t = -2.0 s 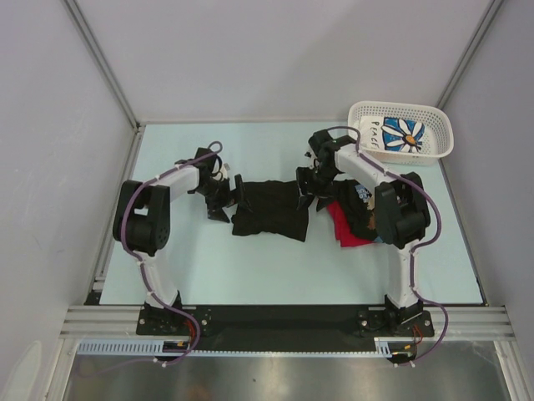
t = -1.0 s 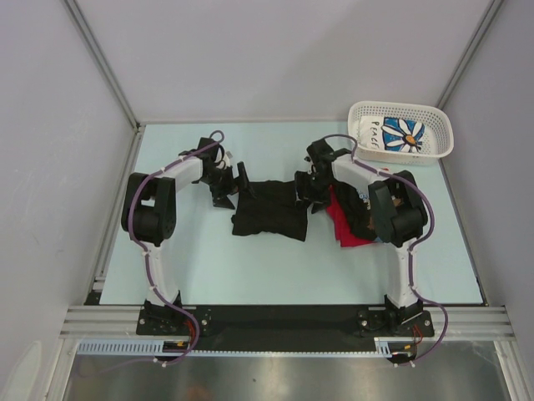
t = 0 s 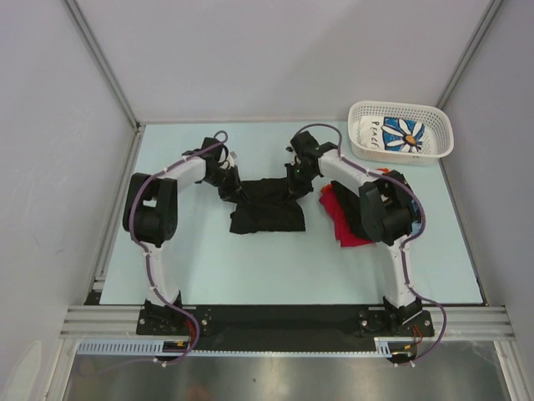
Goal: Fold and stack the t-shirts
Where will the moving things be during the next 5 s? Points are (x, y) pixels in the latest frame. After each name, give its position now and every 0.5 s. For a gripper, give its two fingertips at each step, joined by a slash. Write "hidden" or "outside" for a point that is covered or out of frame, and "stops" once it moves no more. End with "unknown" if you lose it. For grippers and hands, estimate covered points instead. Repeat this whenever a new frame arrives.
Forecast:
plain black t-shirt: (268, 206) (296, 180) (335, 163) (368, 180) (374, 196) (372, 205) (376, 195) (382, 191) (378, 193) (377, 199) (375, 198)
robot's left gripper: (248, 202)/(248, 202) (275, 182)/(275, 182) (322, 157)/(322, 157) (353, 177)/(353, 177) (367, 194)/(367, 194) (364, 207)/(364, 207) (363, 196)/(363, 196) (374, 193)/(374, 193) (372, 196)/(372, 196) (366, 209)/(366, 209) (339, 207)/(362, 201)
robot's right gripper: (289, 200)/(289, 200) (314, 170)/(315, 170) (358, 158)/(358, 158) (390, 169)/(390, 169) (399, 192)/(399, 192) (389, 203)/(389, 203) (399, 183)/(399, 183) (409, 182)/(409, 182) (398, 180)/(398, 180) (393, 194)/(394, 195) (399, 174)/(422, 182)

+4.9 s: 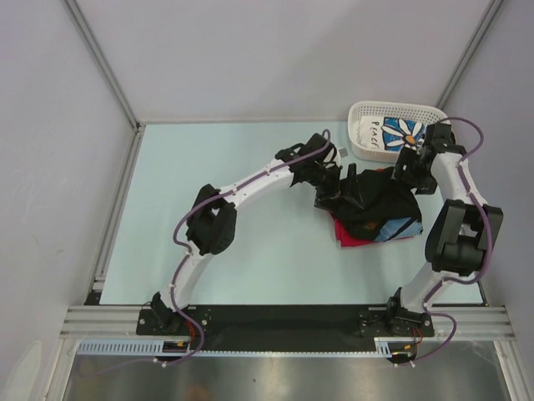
robot's left gripper: (340, 212)/(362, 206) (343, 199)/(355, 195) (364, 191)/(364, 191) (365, 215)/(365, 215) (336, 207)/(336, 207) (324, 204)/(324, 204) (294, 197)/(294, 197) (287, 197)/(287, 197) (289, 194)/(305, 189) (303, 195)/(322, 187) (304, 201)/(322, 192)
robot's right gripper: (393, 183)/(416, 192) (399, 169)/(423, 176) (396, 191)/(396, 191) (368, 203)/(368, 203) (368, 205)/(368, 205) (387, 176)/(387, 176) (391, 193)/(391, 193) (401, 187)/(401, 187) (384, 165)/(391, 167) (387, 205)/(394, 214) (376, 220)/(377, 234)

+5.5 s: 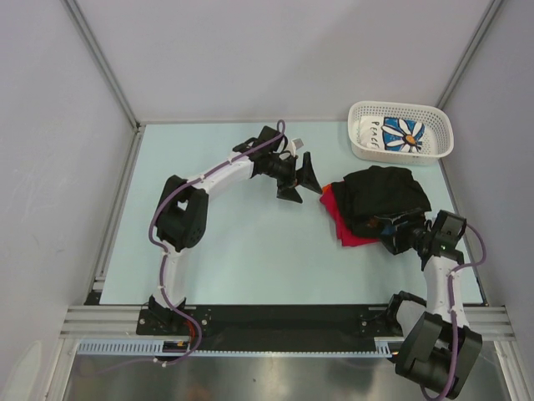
plain black t-shirt: (382, 192) (381, 192) (379, 192) (377, 194) (376, 197) (376, 200) (375, 200) (375, 202) stops
robot's left gripper: (303, 201)/(322, 193) (301, 200)/(319, 191) (298, 197)/(316, 188) (298, 197)/(316, 188) (298, 197)/(316, 188) (298, 197)/(316, 188) (298, 198)/(316, 188) (298, 198)/(316, 189) (298, 198)/(317, 189) (344, 196)/(344, 196) (378, 198)/(378, 198)
robot's right gripper: (376, 217)/(377, 233) (375, 202)/(377, 219) (362, 204)/(364, 213) (362, 205)/(362, 205) (354, 213)/(360, 225) (352, 204)/(364, 226) (359, 216)/(359, 216) (355, 218)/(355, 218) (349, 227)/(371, 248) (369, 210)/(369, 210) (393, 215)/(393, 215)

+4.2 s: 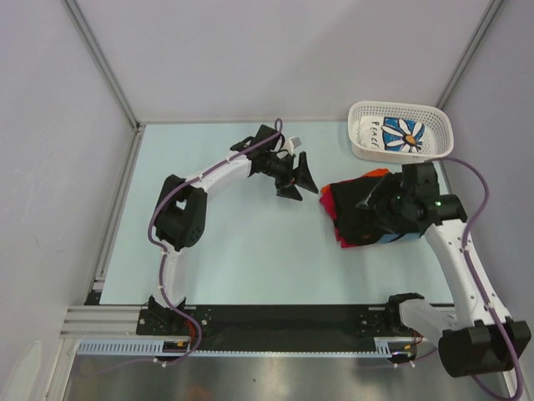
plain black t-shirt: (375, 206) (376, 206) (376, 206) (376, 206) (376, 206) (376, 206) (376, 206) (383, 207) (391, 208) (398, 210) (414, 212)
stack of colourful folded t-shirts: (370, 210) (370, 210) (370, 210) (370, 210) (370, 210) (370, 210) (370, 210) (377, 210) (384, 211) (391, 211) (406, 214)
robot's left gripper: (304, 199)/(318, 192) (370, 187)/(370, 187) (369, 204)/(369, 204) (361, 209)/(361, 209) (296, 119)/(313, 111) (257, 196)/(279, 189) (252, 195)/(274, 189) (245, 192)/(267, 186) stops
robot's right gripper: (359, 207)/(375, 221) (372, 221)/(372, 221) (391, 215)/(391, 215) (384, 219)/(384, 219) (379, 135)/(402, 150) (333, 178)/(333, 178) (312, 212)/(312, 212) (315, 220)/(315, 220) (329, 216)/(329, 216) (354, 217)/(354, 217) (384, 219)/(384, 219)

